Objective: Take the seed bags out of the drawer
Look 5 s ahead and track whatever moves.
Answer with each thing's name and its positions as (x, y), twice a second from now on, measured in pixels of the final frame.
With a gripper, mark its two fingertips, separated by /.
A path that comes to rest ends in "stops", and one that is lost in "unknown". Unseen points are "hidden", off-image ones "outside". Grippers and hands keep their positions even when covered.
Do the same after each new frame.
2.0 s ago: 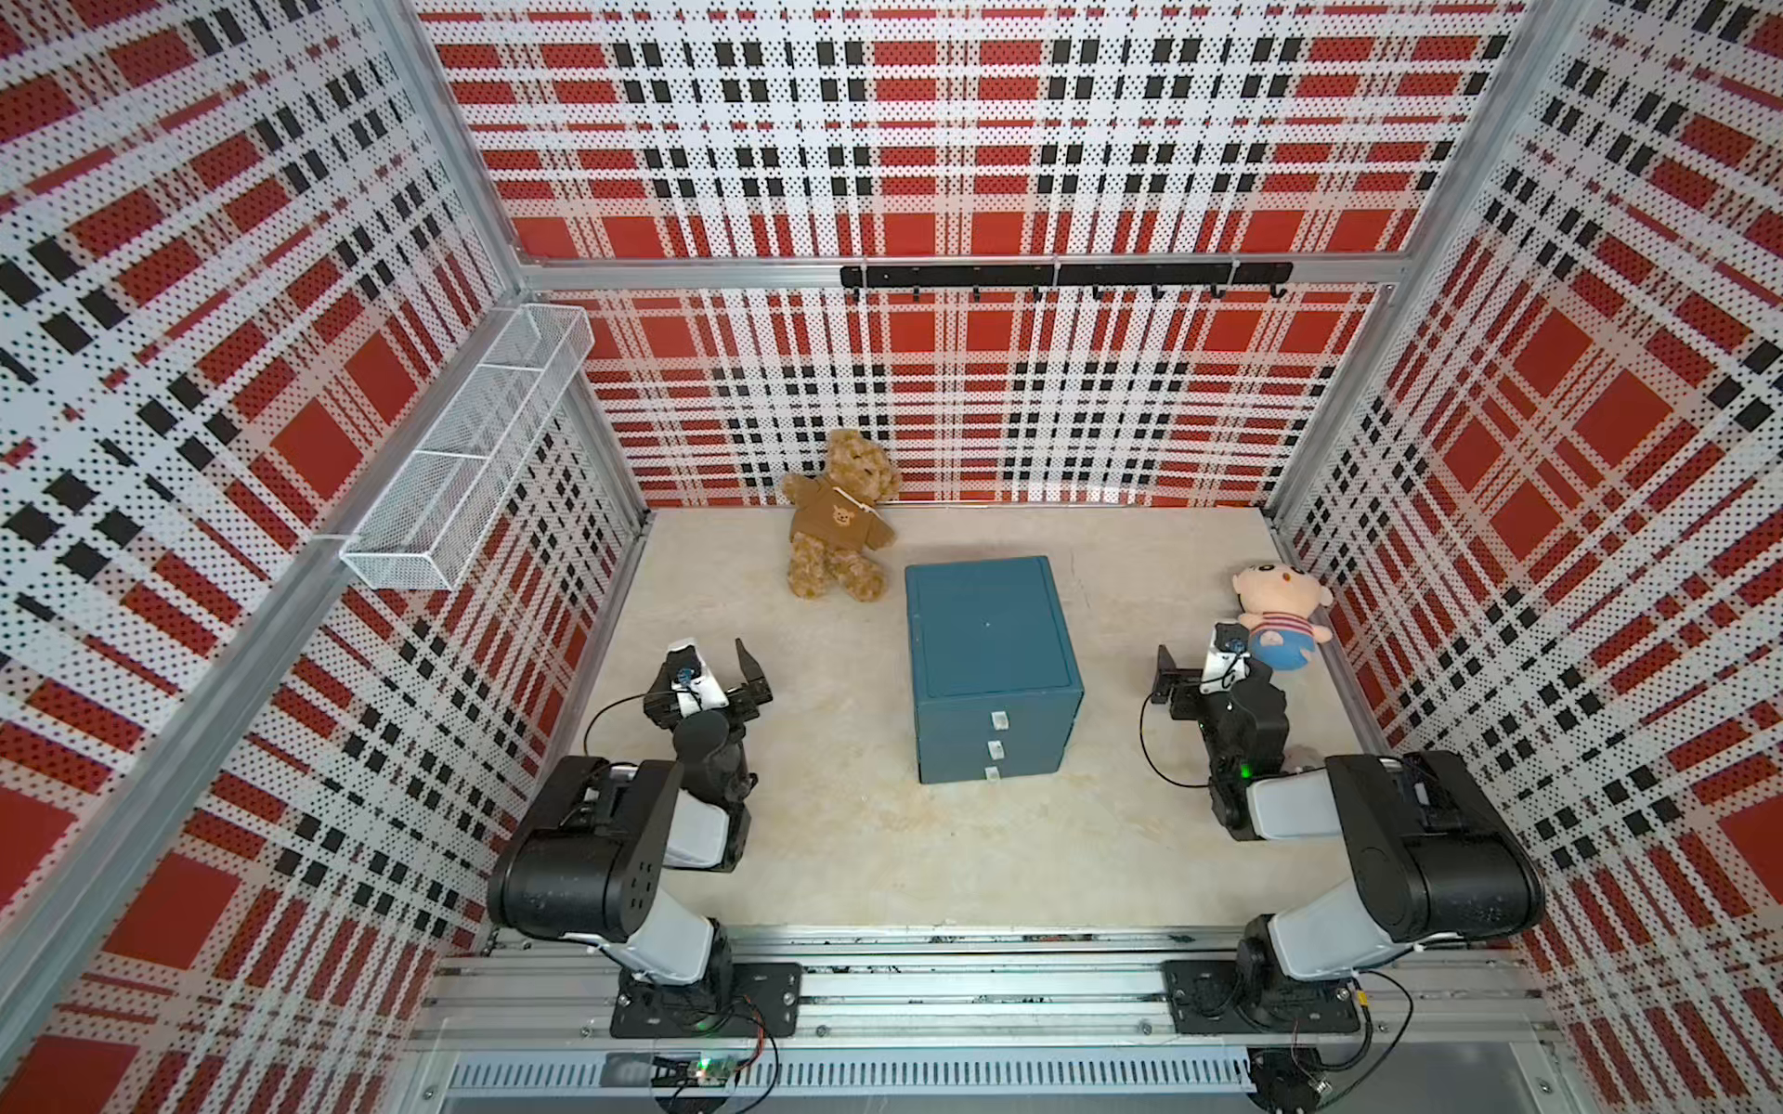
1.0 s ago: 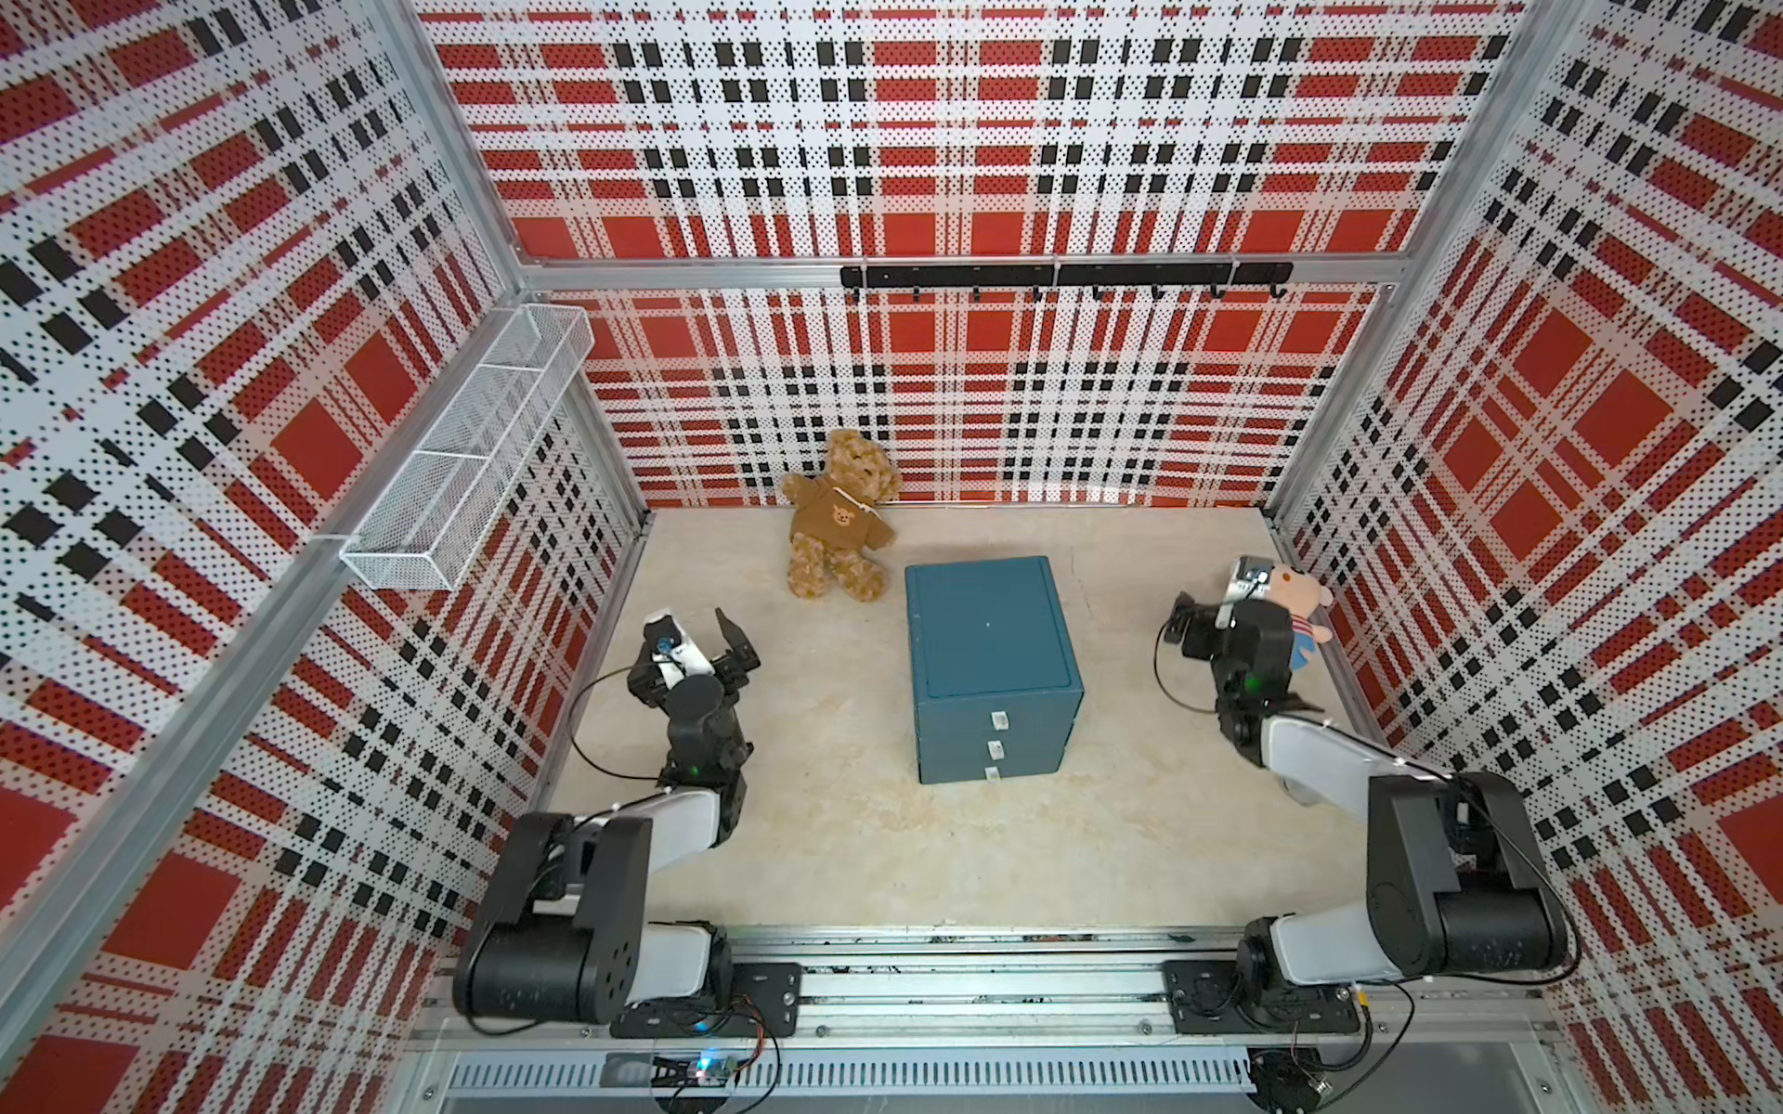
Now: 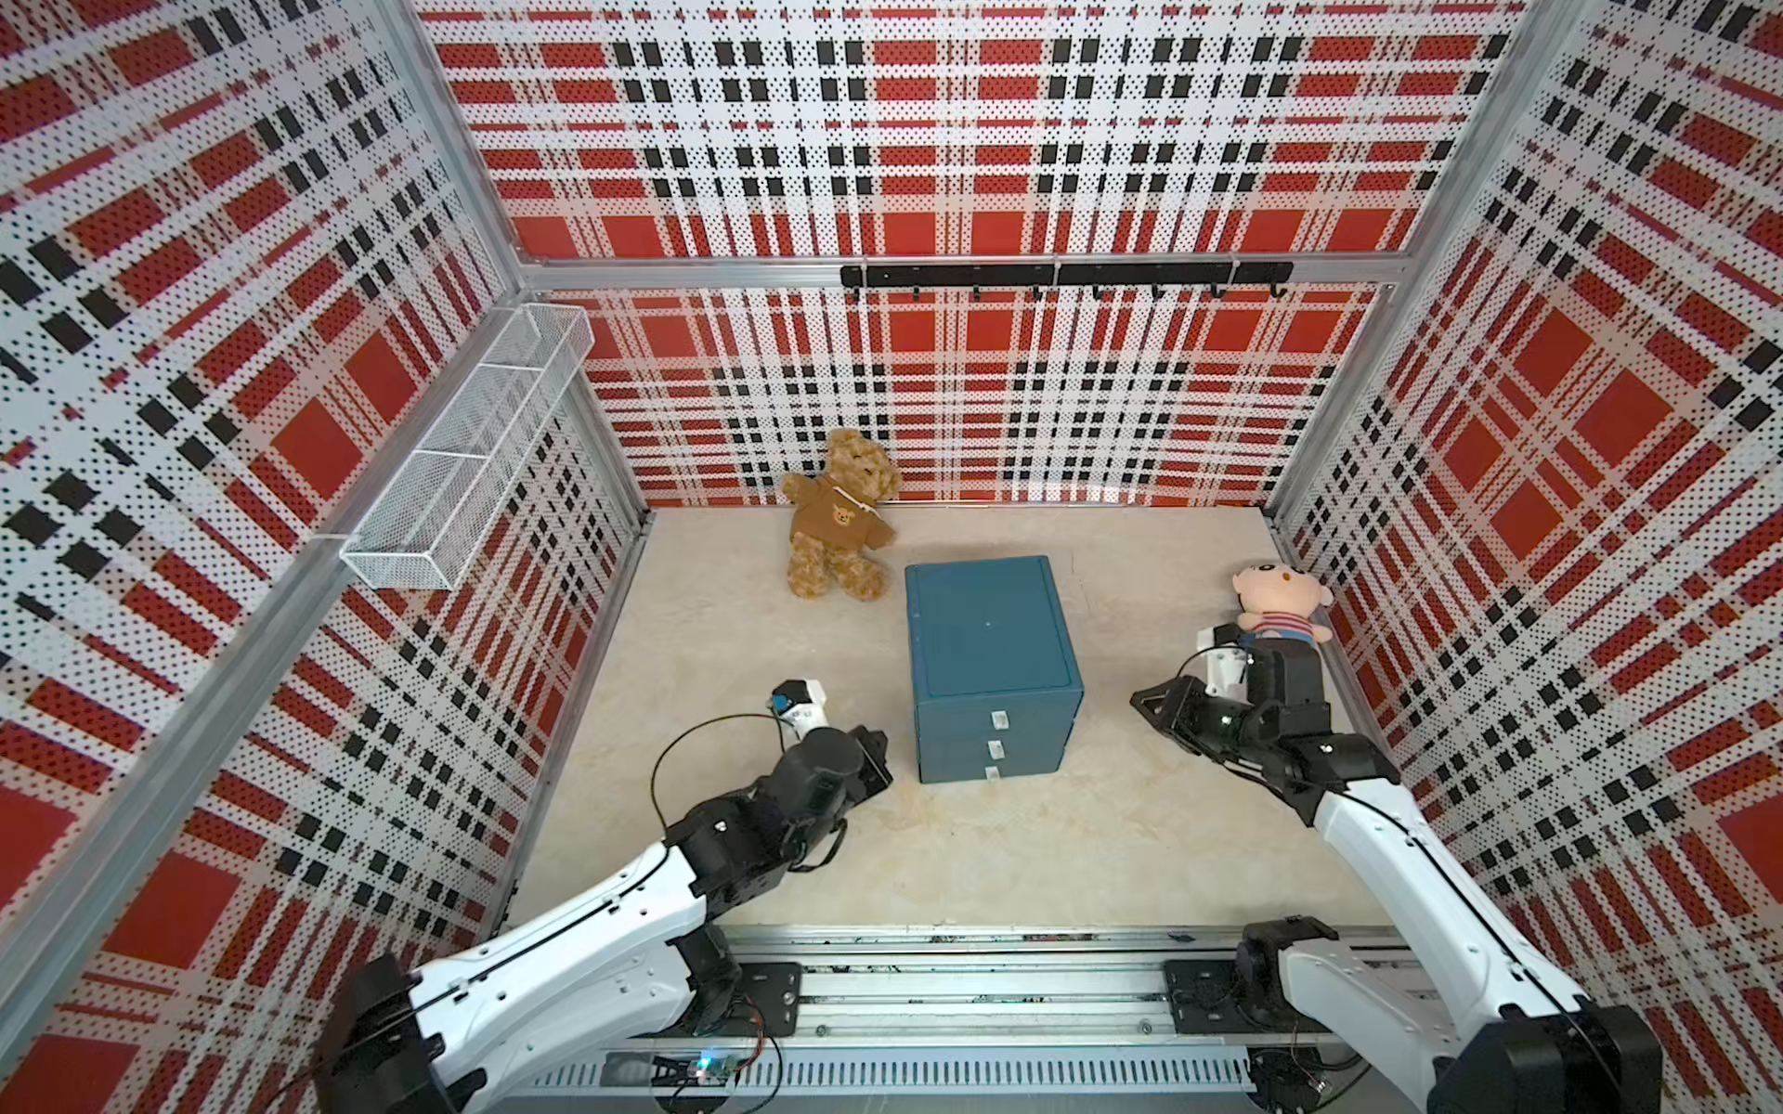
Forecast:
teal drawer cabinet: (992, 666) (992, 666) (987, 657) (980, 636) stops
teal drawer with white pull tab: (995, 660) (995, 660) (991, 649) (985, 625) (984, 608) (984, 607) (984, 607) (984, 607) (984, 607) (992, 638) (1017, 685)
green and pink seed bag: hidden hidden hidden hidden hidden hidden hidden hidden hidden (1008, 635) (1034, 674)
leafy green seed bag: hidden hidden hidden hidden hidden hidden hidden hidden hidden (975, 652) (1000, 685)
robot's left gripper: (881, 737)/(882, 737) (919, 758)/(919, 758) (920, 740)/(920, 739) (925, 711)/(926, 710) (963, 736)/(972, 732) (904, 731)/(915, 722) (864, 733)/(873, 721) (862, 732)/(871, 720) (863, 733)/(872, 721) (874, 709)/(884, 698) (882, 682)/(892, 671)
robot's right gripper: (1133, 699)/(1145, 708) (1087, 747)/(1098, 755) (1060, 719)/(1073, 728) (1042, 680)/(1056, 689) (1043, 698)/(1056, 707) (1006, 683)/(1022, 694) (986, 659)/(1002, 673) (981, 662)/(996, 674) (984, 664)/(987, 666) (1005, 691)/(1008, 694) (1038, 737)/(1040, 739)

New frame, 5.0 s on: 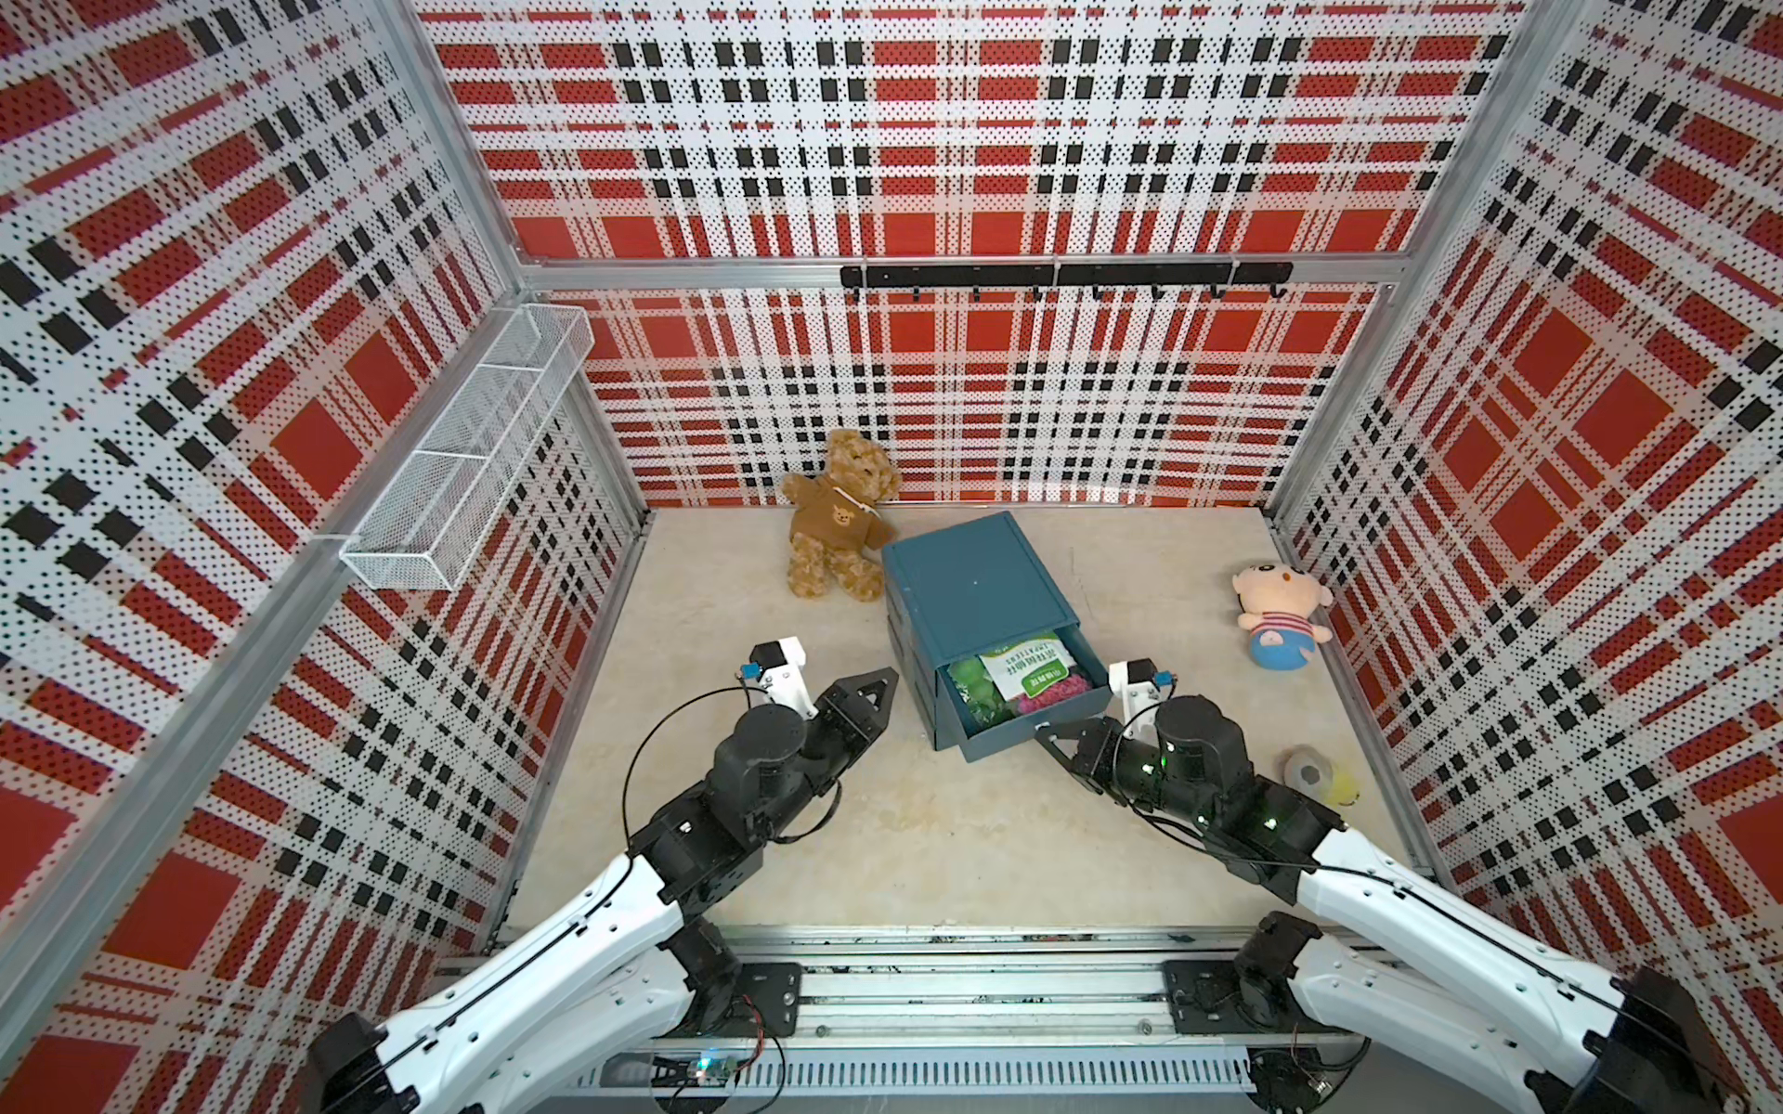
robot's left gripper: (882, 682)/(892, 671) (882, 680)/(892, 668) (885, 678)/(896, 666) (886, 556)/(906, 542) (881, 595)/(912, 582) (883, 622)/(922, 608) (900, 613)/(924, 604) stops
robot's right gripper: (1038, 737)/(1040, 739) (1051, 755)/(1053, 758) (1052, 765)/(1066, 775) (1097, 740)/(1132, 752) (1034, 635)/(1090, 627) (1027, 683)/(1092, 664) (1010, 703)/(1080, 678) (1014, 701)/(1065, 681) (1033, 685)/(1036, 684) (994, 666)/(1051, 648) (994, 697)/(1058, 669)

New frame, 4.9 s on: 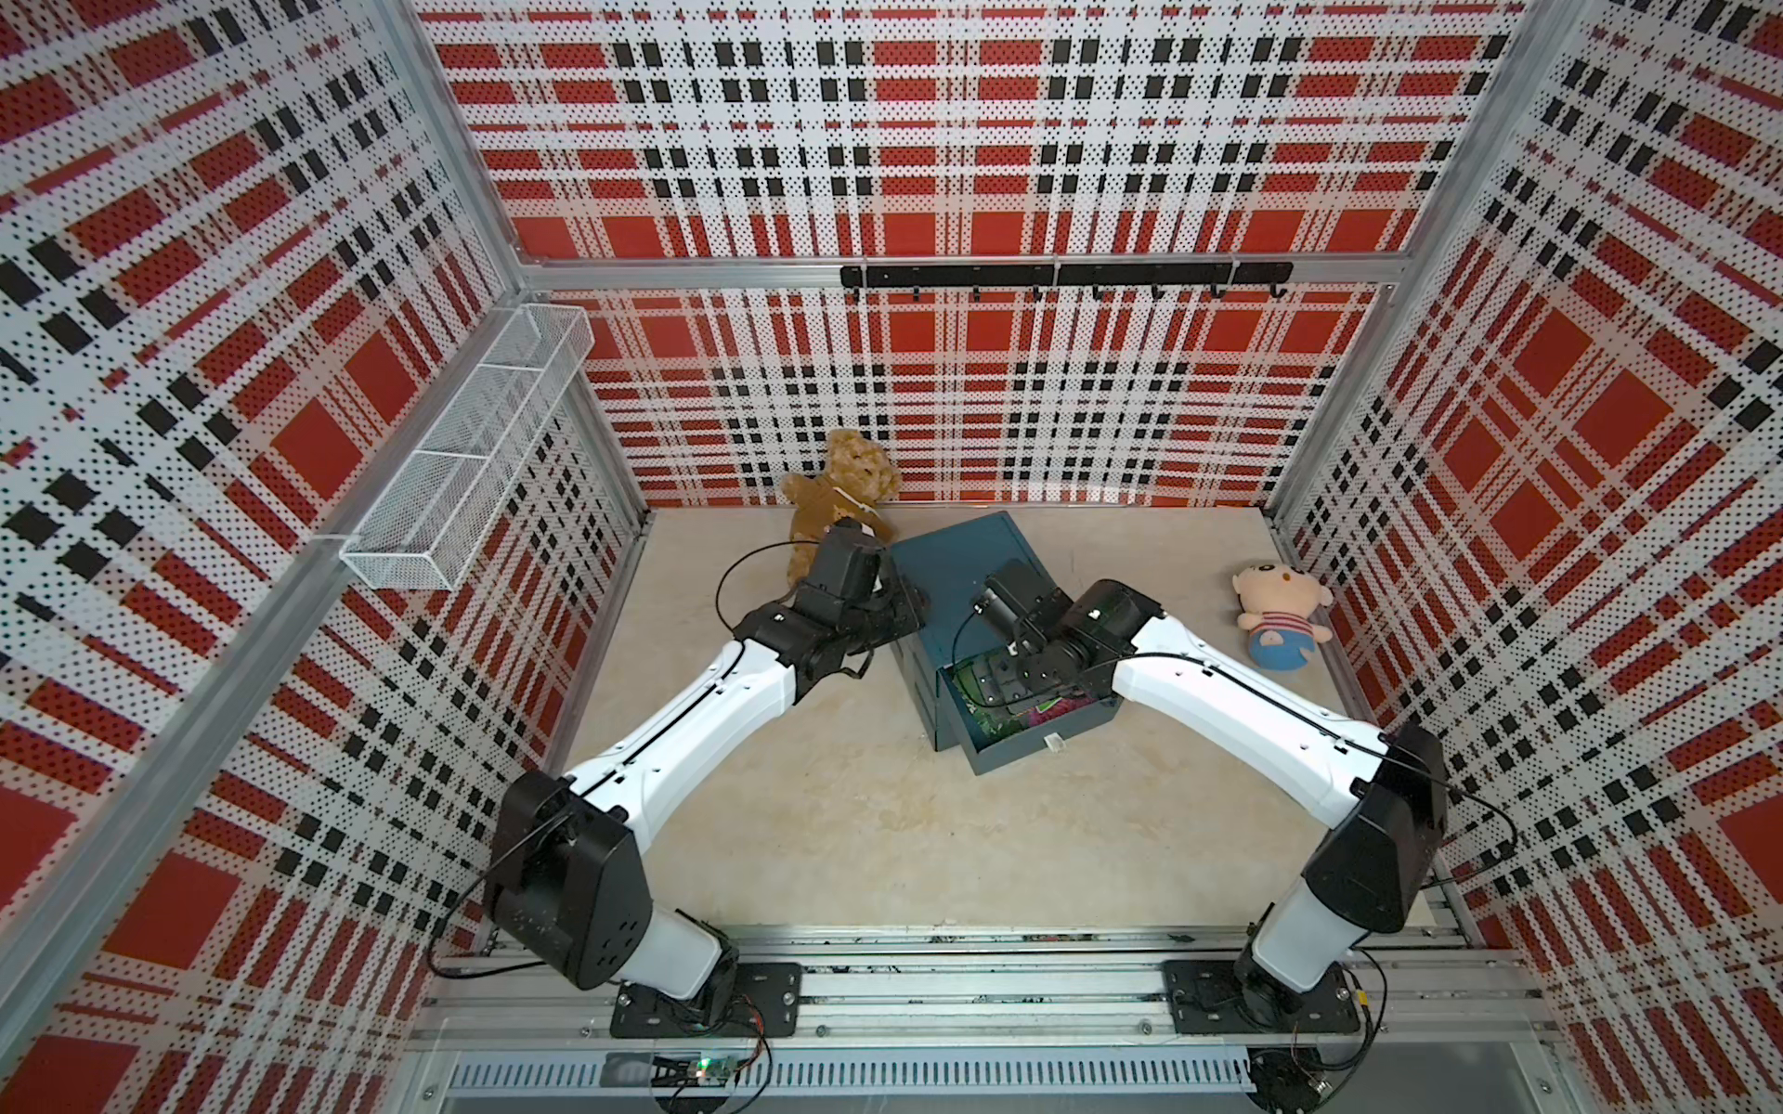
robot's right gripper: (993, 692)/(1059, 665) (1004, 683)/(1038, 670) (1027, 657)/(1031, 656) (1034, 637)/(1038, 635) (1047, 620)/(1061, 616) (1066, 654)/(1126, 655) (1068, 694)/(1121, 716) (1081, 662)/(1122, 688) (1081, 676)/(1123, 703) (1082, 677)/(1114, 698) (1093, 678)/(1108, 688)

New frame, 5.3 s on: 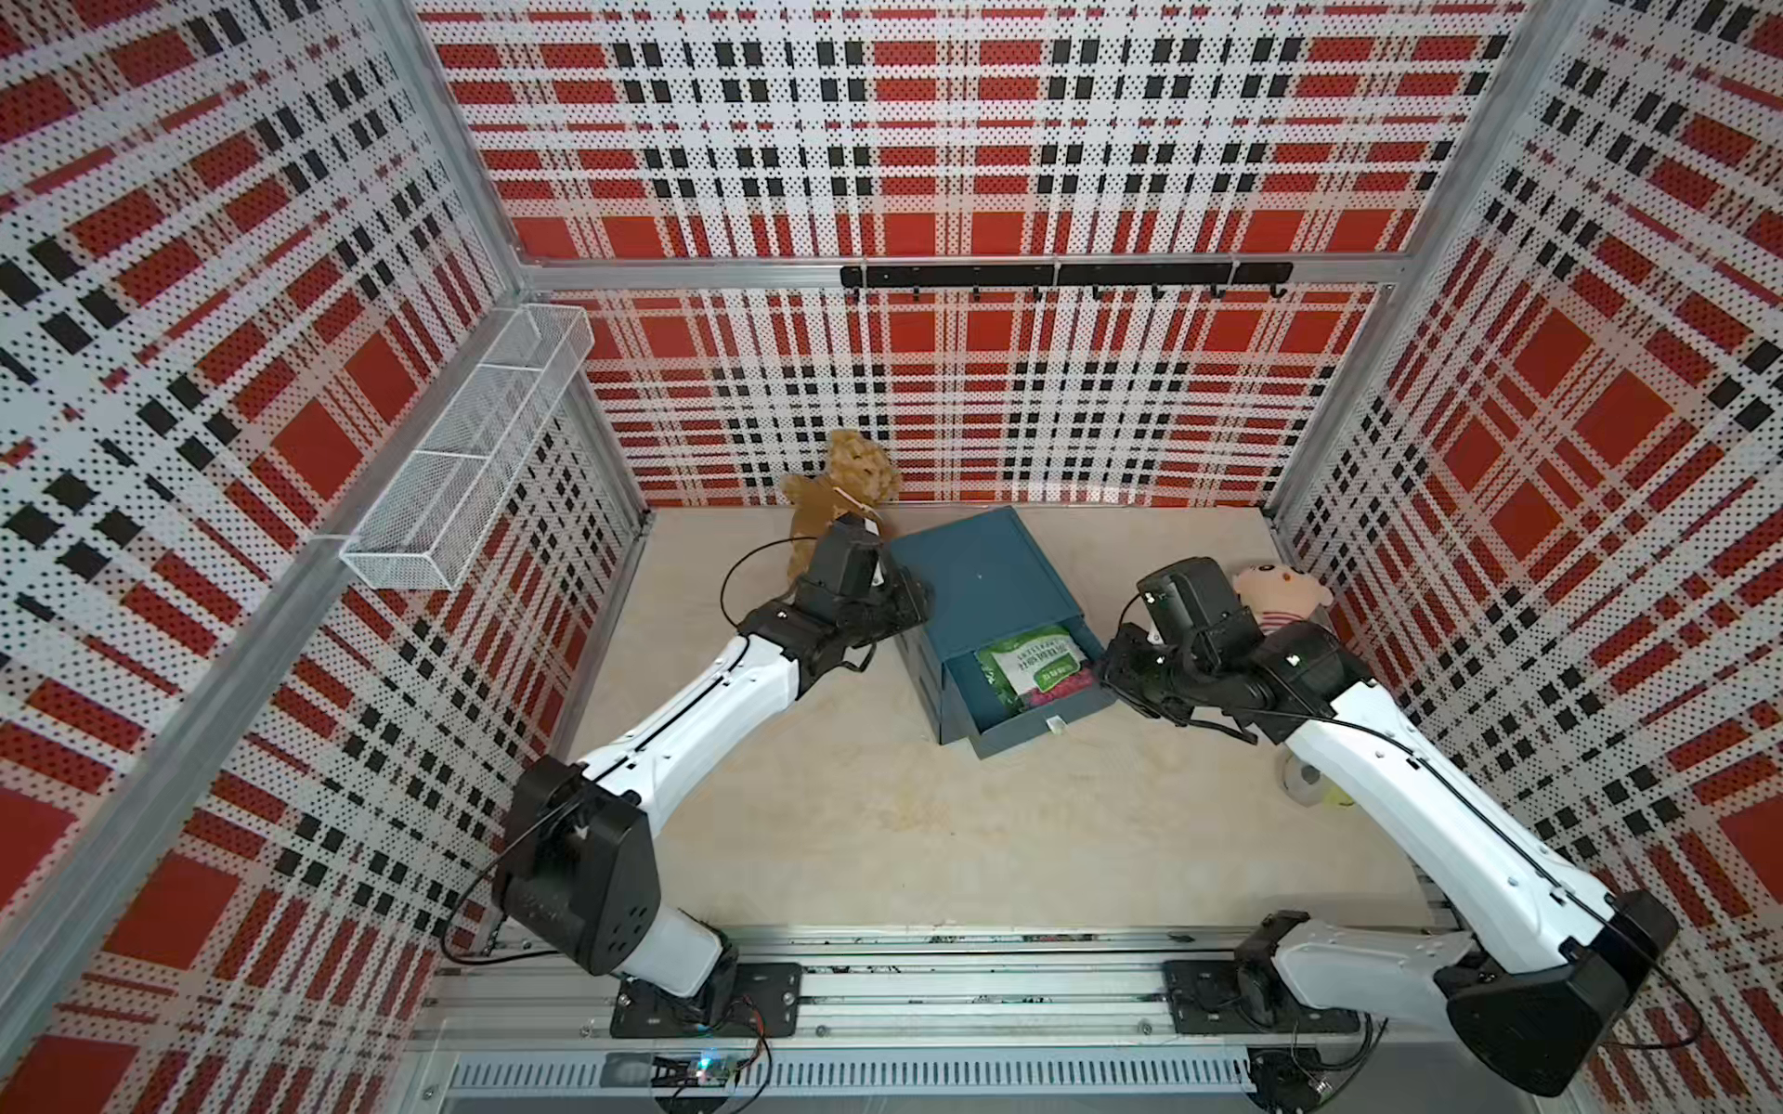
green and pink seed bag: (1039, 668) (1039, 667) (1039, 666) (1038, 667) (1037, 667) (1039, 664) (1040, 659) (1046, 649) (1070, 607) (1138, 567) (1176, 606)
robot's right gripper: (1097, 670)/(1111, 679) (1072, 627)/(1111, 645) (1022, 675)/(1087, 654) (1007, 671)/(1069, 641) (1003, 683)/(1062, 655) (1041, 666)/(1062, 658) (1052, 636)/(1056, 635) (1048, 646)/(1052, 645) (1067, 618)/(1072, 615) (1182, 545)/(1188, 544) (1176, 608)/(1180, 608)

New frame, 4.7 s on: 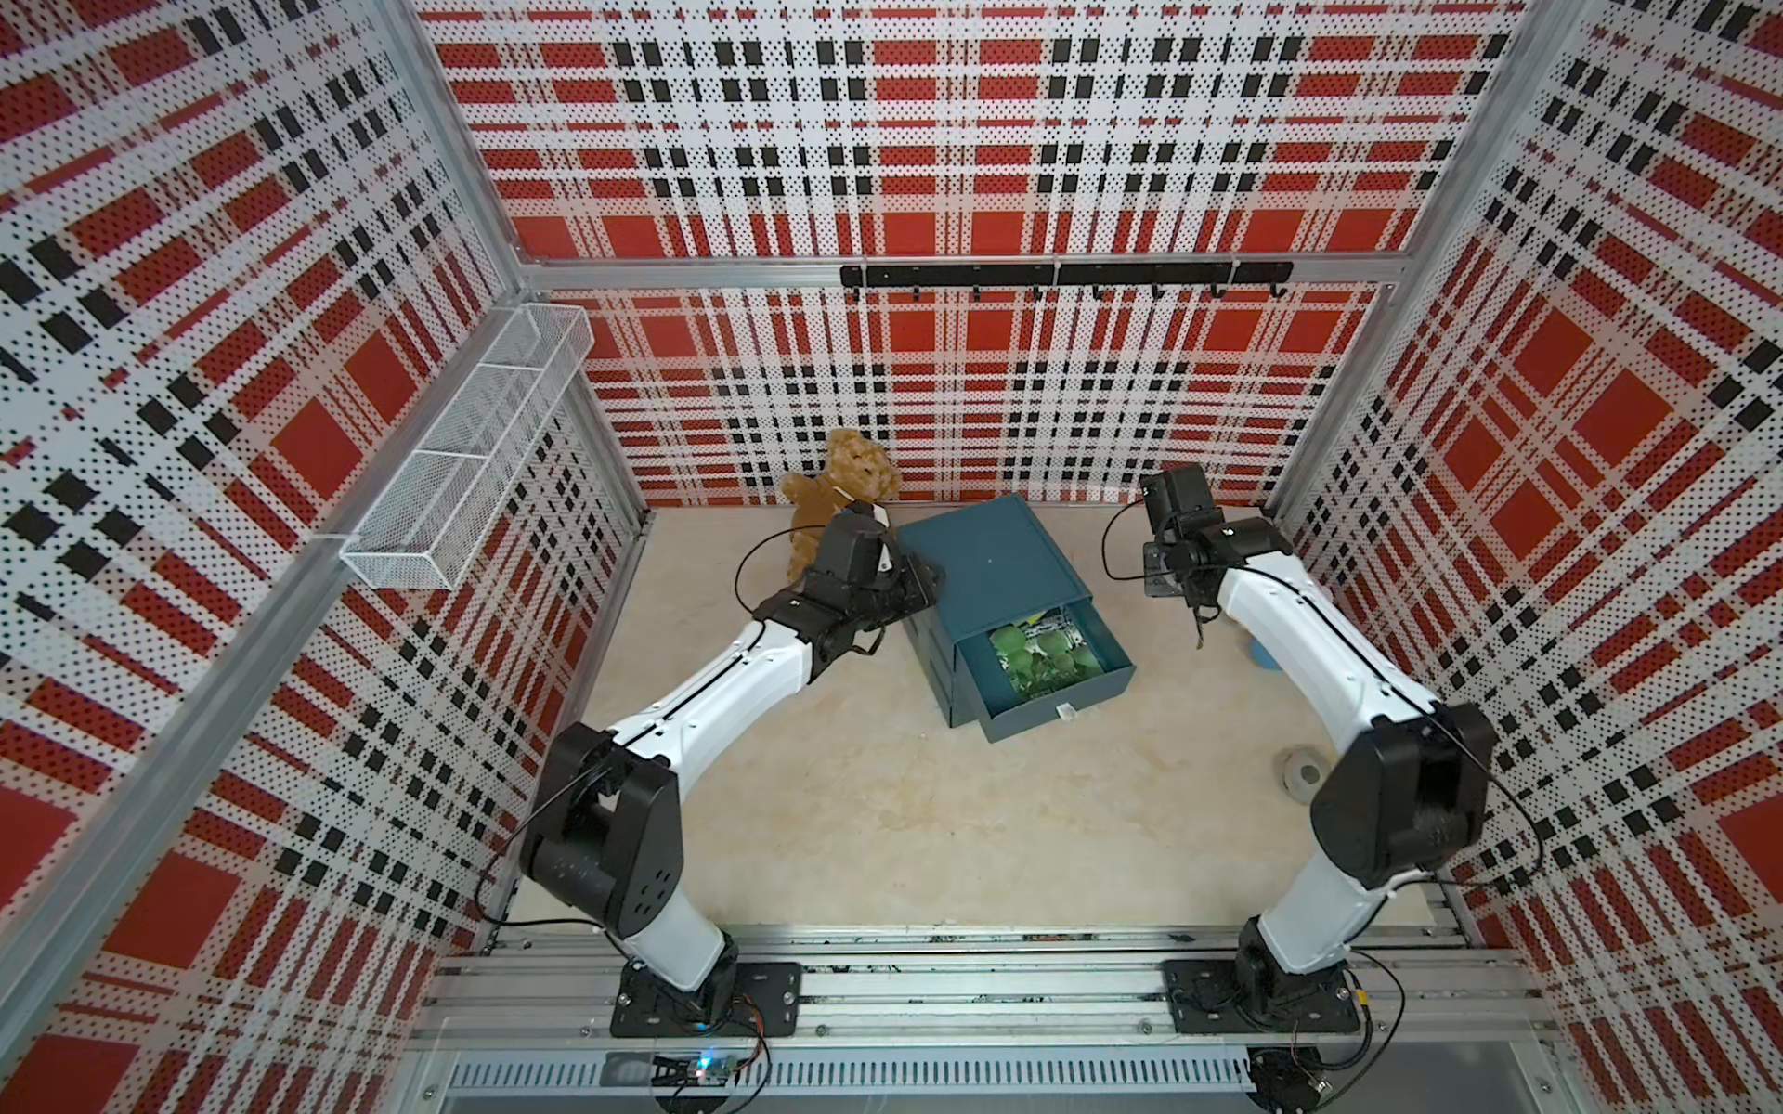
green and pink seed bag: (1176, 571) (1176, 636) (1165, 648) stops
robot's right gripper: (1189, 570)/(1194, 570) (1157, 616)/(1161, 616) (1122, 640)/(1159, 644) (1157, 565)/(1210, 576) (1039, 613)/(1089, 610) (1019, 650)/(1072, 642) (1005, 676)/(1073, 653) (1009, 656)/(1040, 645) (1033, 639)/(1037, 638) (1032, 645)/(1035, 643) (1048, 667)/(1052, 665)

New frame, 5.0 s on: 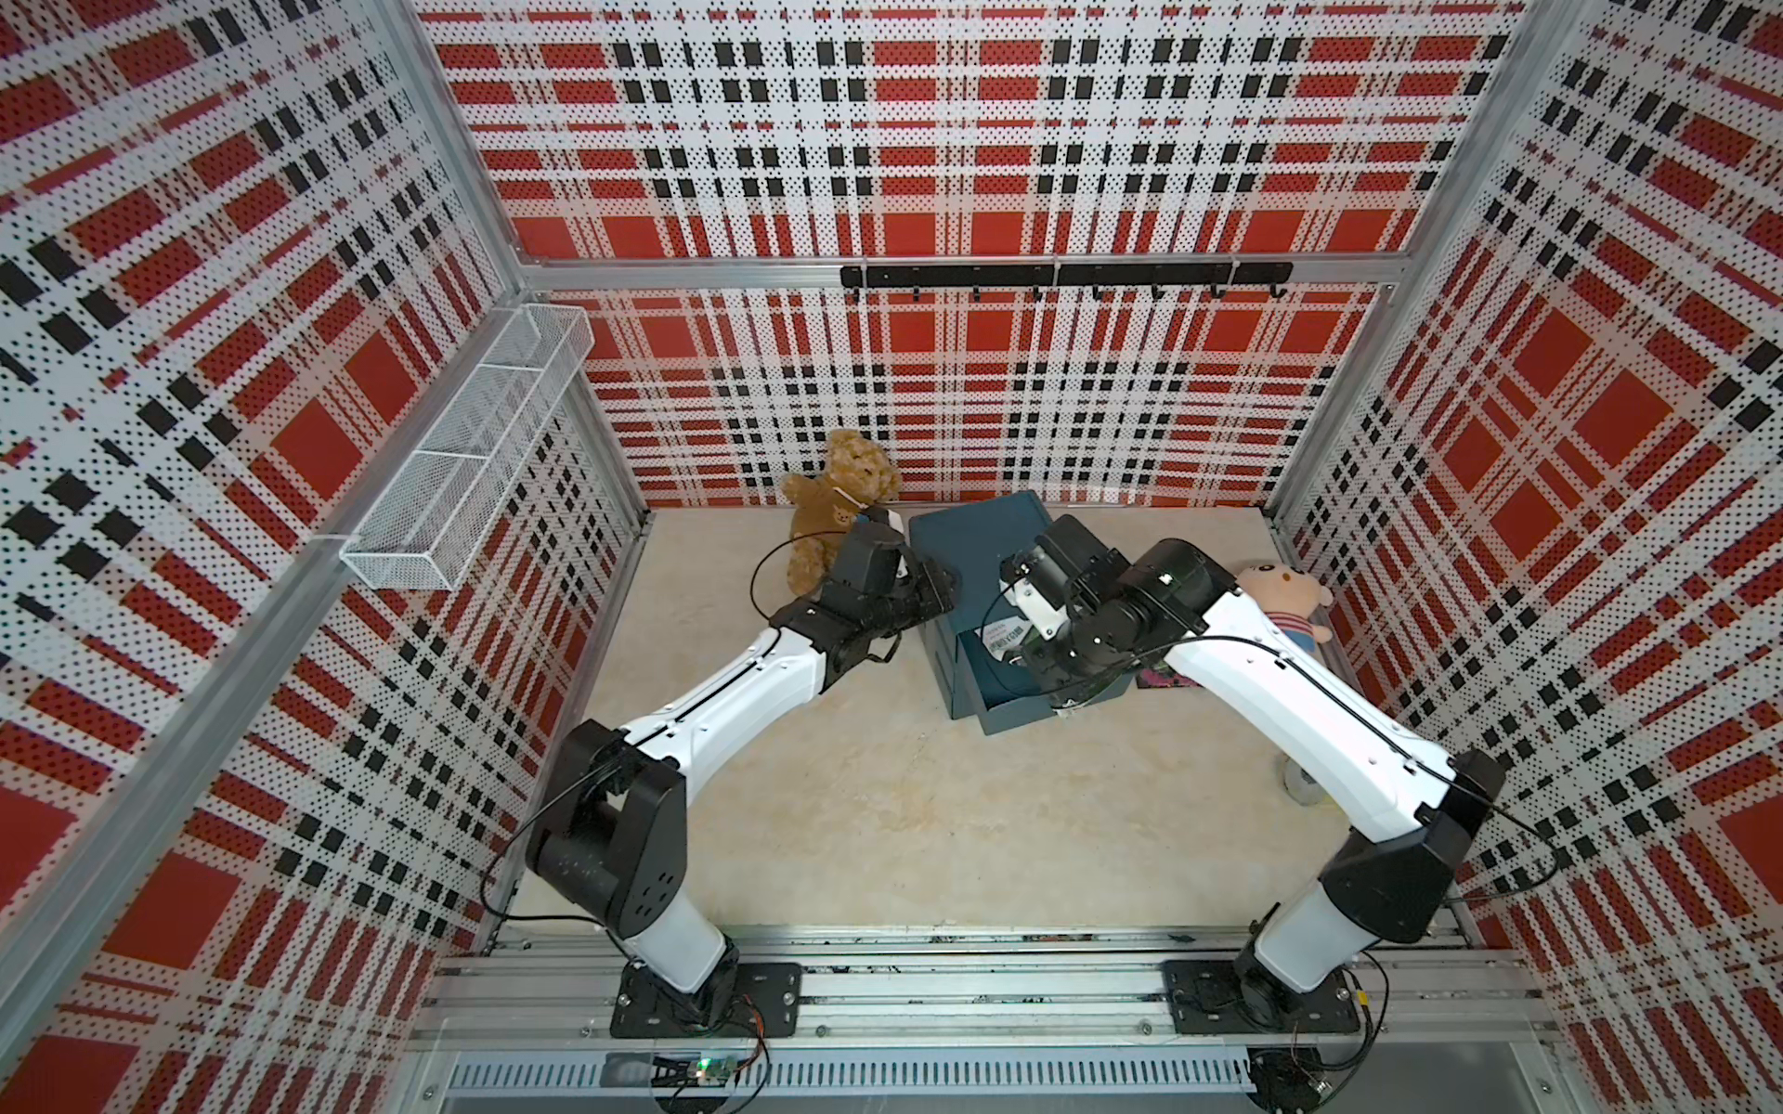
teal drawer with white pull tab: (1045, 660) (1045, 660) (1045, 660) (1045, 660) (1045, 660) (1045, 660) (1045, 660) (1040, 650) (1021, 607) (1015, 591) (1008, 576)
leafy green seed bag: (1042, 652) (1145, 571) (1170, 627) (1168, 650) stops
robot's right gripper: (1051, 668)/(1055, 666) (1156, 612)/(1161, 610) (1154, 628)/(1157, 629) (1145, 646)/(1152, 647) (1121, 656)/(1156, 660) (1153, 640)/(1187, 649) (1129, 712)/(1131, 713) (1084, 685)/(1087, 686) (1063, 653)/(1065, 653) (1047, 633)/(1049, 634) (1036, 639)/(1040, 640)

